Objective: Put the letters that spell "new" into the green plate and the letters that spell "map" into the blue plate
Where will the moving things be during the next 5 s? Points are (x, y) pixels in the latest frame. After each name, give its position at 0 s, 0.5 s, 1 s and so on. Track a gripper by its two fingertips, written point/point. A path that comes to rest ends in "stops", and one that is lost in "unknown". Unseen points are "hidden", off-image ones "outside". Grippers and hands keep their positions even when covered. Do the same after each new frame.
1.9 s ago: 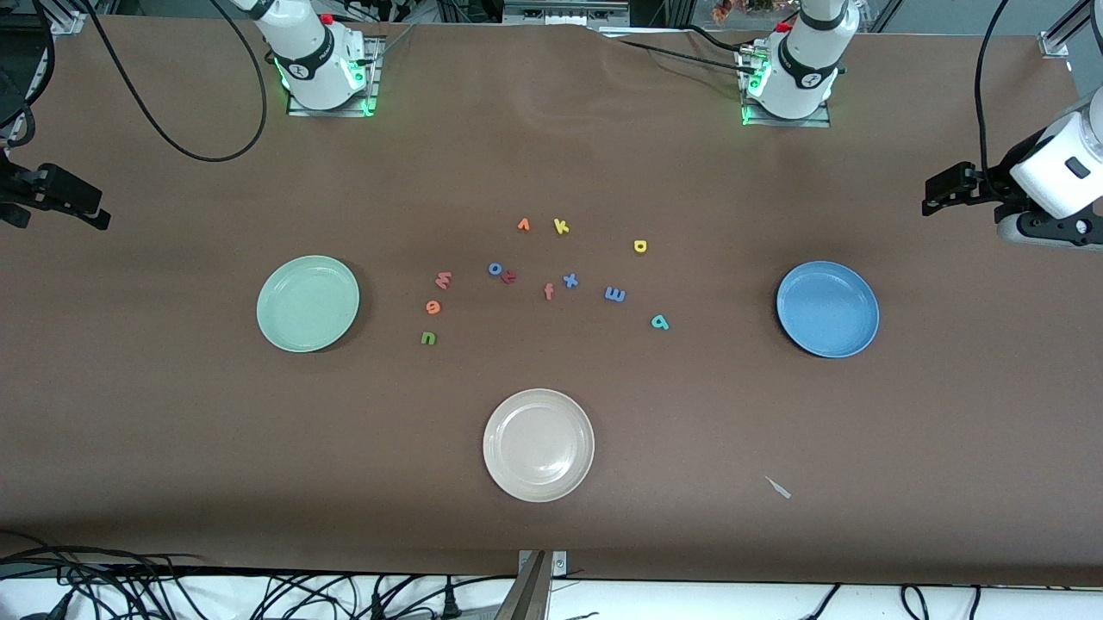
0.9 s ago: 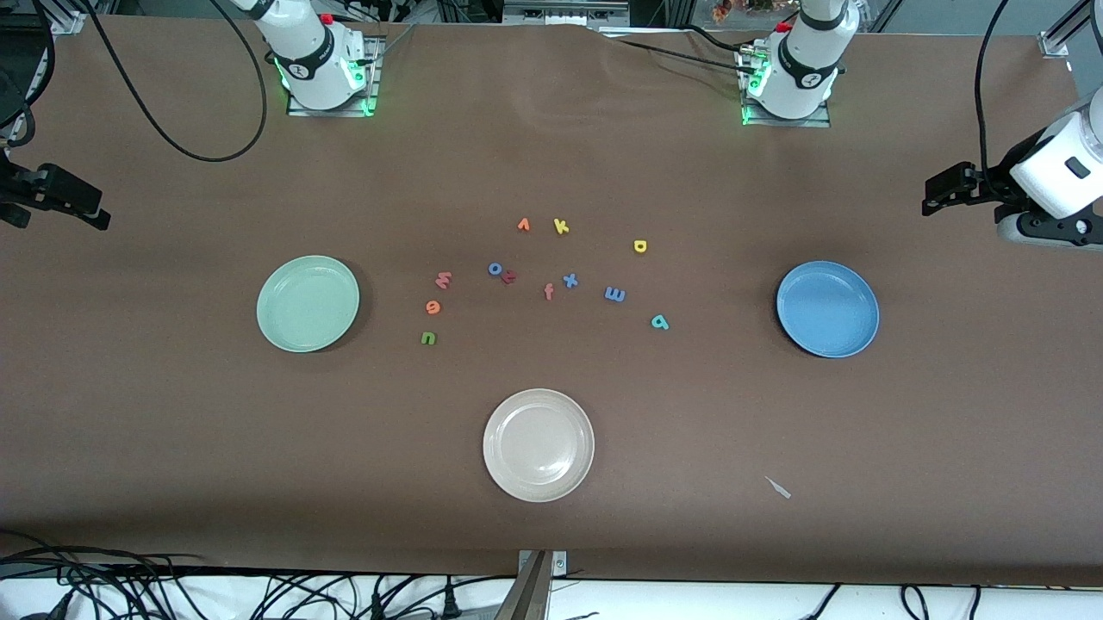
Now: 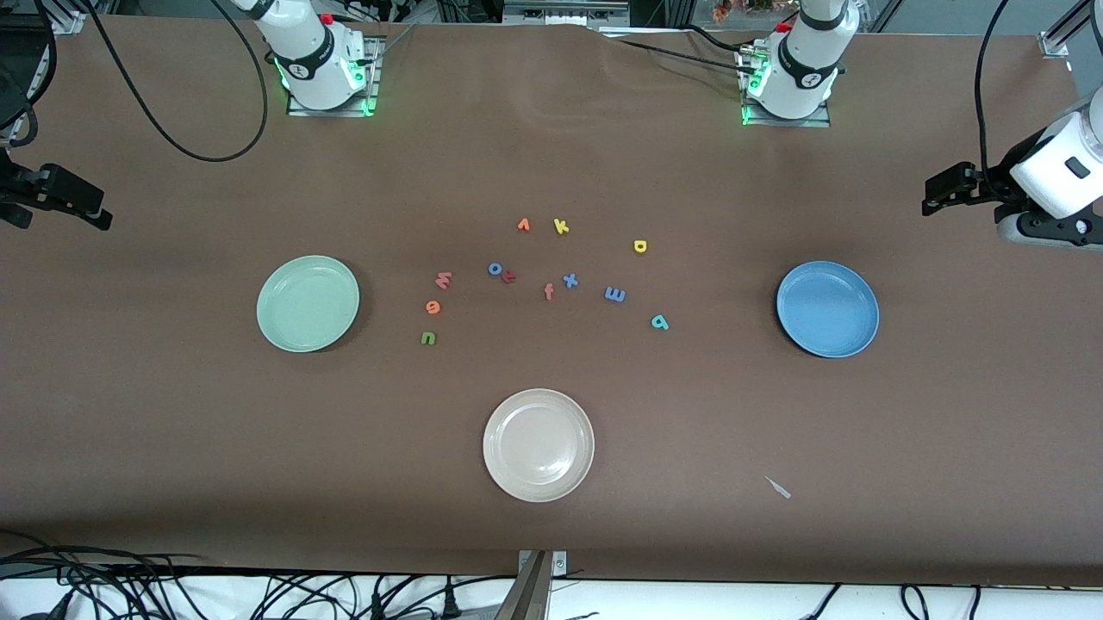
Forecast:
robot's left gripper: (925, 209)/(992, 216) (925, 209)/(992, 216) (925, 210)/(992, 216) (911, 225)/(975, 232) (886, 249)/(946, 257) (860, 270)/(917, 280) (769, 302)/(822, 306) (688, 312)/(737, 312) (650, 320)/(694, 313) (638, 317)/(676, 307) (642, 315)/(669, 307)
robot's right gripper: (33, 222)/(106, 224) (34, 221)/(107, 222) (54, 226)/(125, 227) (119, 231)/(187, 227) (226, 261)/(286, 256) (292, 282)/(349, 286) (328, 292)/(380, 297) (359, 299)/(406, 307) (395, 319)/(438, 329) (400, 340)/(442, 348) (406, 344)/(441, 351)

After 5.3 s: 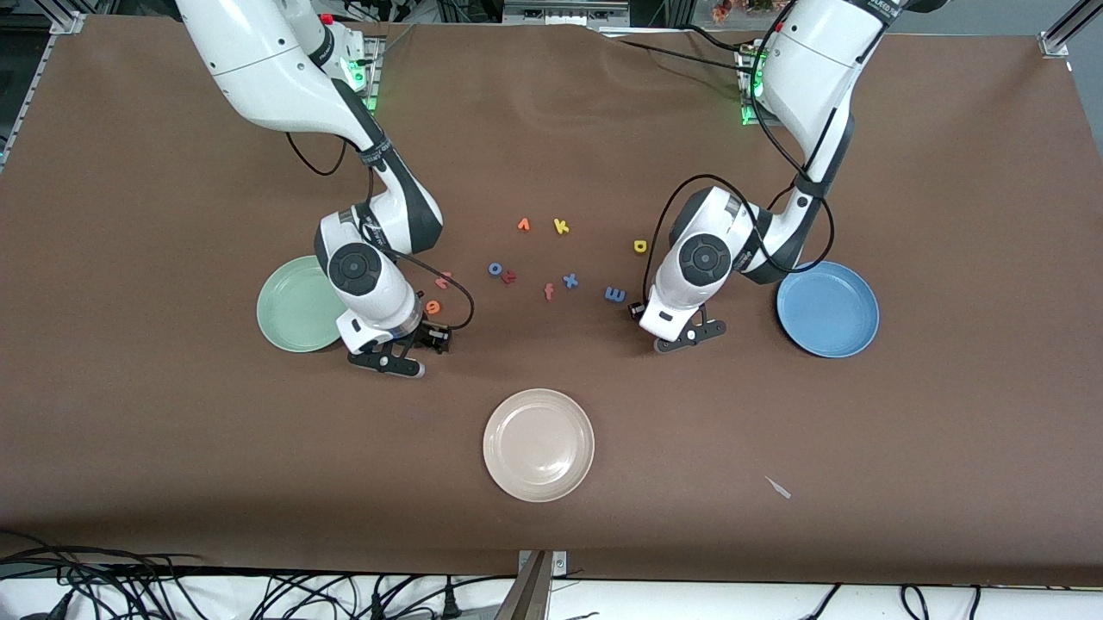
green letter n: (427, 338) (427, 338) hidden hidden hidden hidden hidden (336, 303) stops
robot's left gripper: (643, 315)/(667, 308) (644, 315)/(664, 309) (648, 318)/(668, 312) (648, 319)/(667, 313) (650, 320)/(663, 315) (650, 319)/(662, 315) (652, 319)/(663, 315) (676, 317)/(688, 313) (729, 315)/(743, 314) (782, 303)/(796, 304) (804, 295)/(817, 296)
robot's right gripper: (410, 344)/(438, 350) (419, 341)/(440, 345) (408, 337)/(420, 339) (324, 325)/(338, 325) (298, 294)/(313, 293) (297, 287)/(341, 287) (364, 283)/(407, 290) (404, 299)/(442, 310) (411, 299)/(445, 310) (418, 302)/(442, 309) (427, 306)/(439, 310)

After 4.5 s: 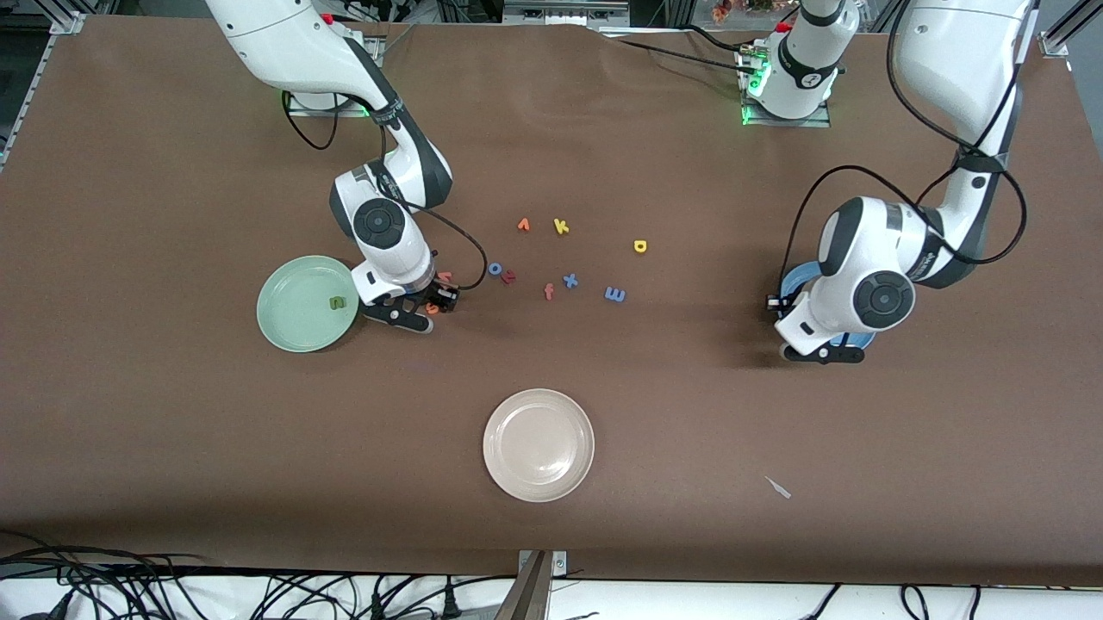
orange letter e: (433, 307) (426, 307) (420, 308) (353, 297) (298, 281) (307, 293) stops
robot's left gripper: (780, 304)/(794, 304) (804, 296)/(817, 297) (778, 288)/(819, 291) (702, 281)/(745, 272) (633, 276)/(666, 249) (607, 288)/(629, 252) (603, 306)/(618, 268) (605, 305)/(616, 273) (608, 302)/(616, 279) (610, 298)/(613, 287) (615, 302)/(619, 291)
robot's right gripper: (418, 302)/(442, 309) (426, 306)/(440, 310) (419, 306)/(432, 309) (337, 291)/(352, 292) (285, 279)/(302, 279) (291, 280)/(320, 279) (365, 275)/(394, 279) (429, 288)/(459, 294) (429, 288)/(458, 295) (432, 287)/(455, 293) (439, 286)/(452, 290)

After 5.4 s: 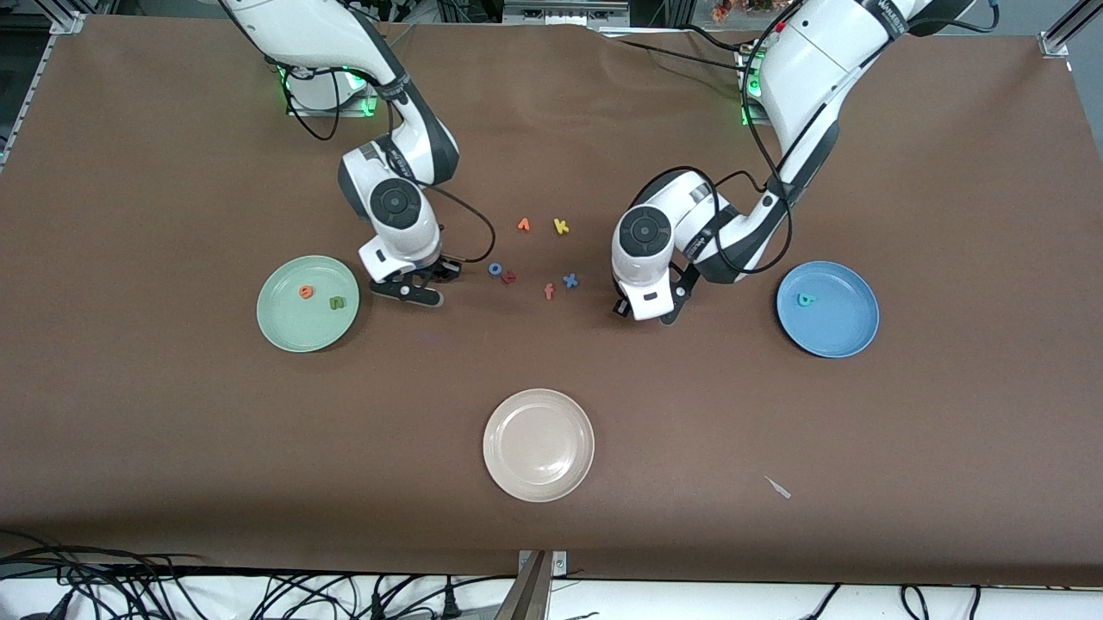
robot's left gripper: (631, 299)/(637, 289) (679, 299)/(689, 291) (738, 292)/(752, 289) (798, 294)/(812, 296) (815, 287)/(829, 290) (805, 283)/(819, 284) (787, 286)/(825, 288) (695, 267)/(741, 262) (629, 249)/(672, 246) (618, 244)/(659, 244) (619, 242)/(655, 242)
robot's right gripper: (421, 275)/(434, 278) (343, 280)/(357, 280) (278, 287)/(294, 286) (277, 284)/(313, 282) (265, 289)/(315, 286) (229, 265)/(286, 261) (199, 244)/(261, 238) (193, 232)/(258, 226) (159, 224)/(226, 222) (152, 221)/(219, 219) (116, 214)/(183, 217)

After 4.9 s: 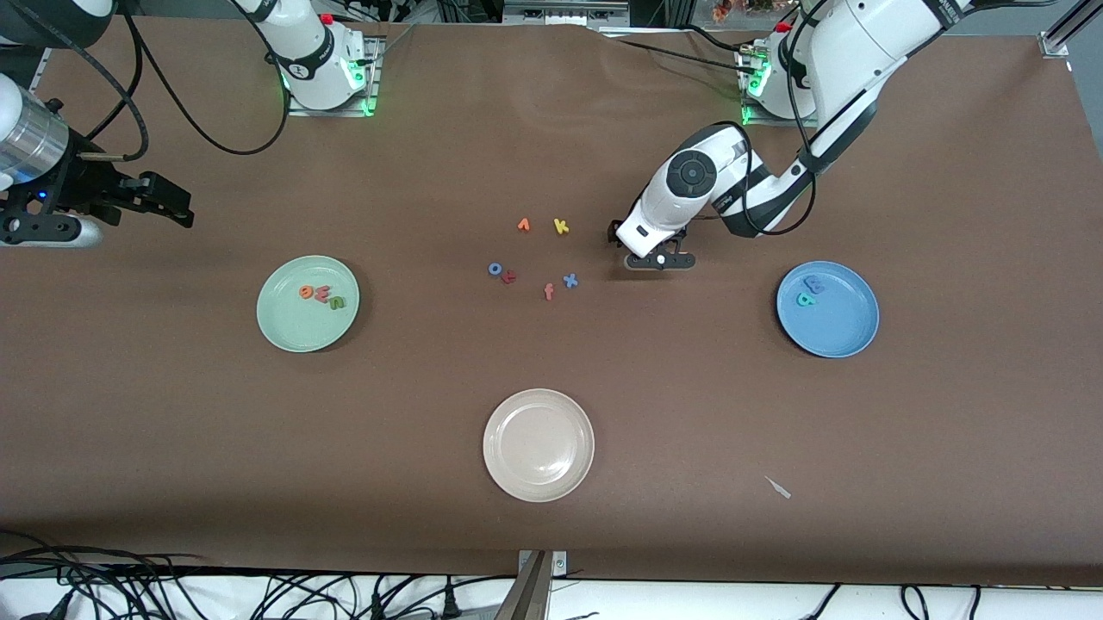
robot's left gripper: (619, 242)/(656, 242) (621, 241)/(650, 240) (627, 241)/(648, 241) (630, 240)/(643, 239) (633, 241)/(645, 240) (655, 253)/(668, 252) (704, 267)/(718, 267) (783, 283)/(797, 286) (833, 289)/(854, 296) (851, 291)/(901, 305) (874, 299)/(926, 308)
robot's right gripper: (120, 218)/(187, 221) (89, 213)/(154, 219) (74, 216)/(141, 222) (74, 218)/(141, 224) (75, 218)/(141, 224) (74, 218)/(141, 224) (74, 218)/(141, 224) (100, 208)/(167, 211) (117, 197)/(182, 205) (120, 202)/(185, 211) (110, 215)/(176, 222)

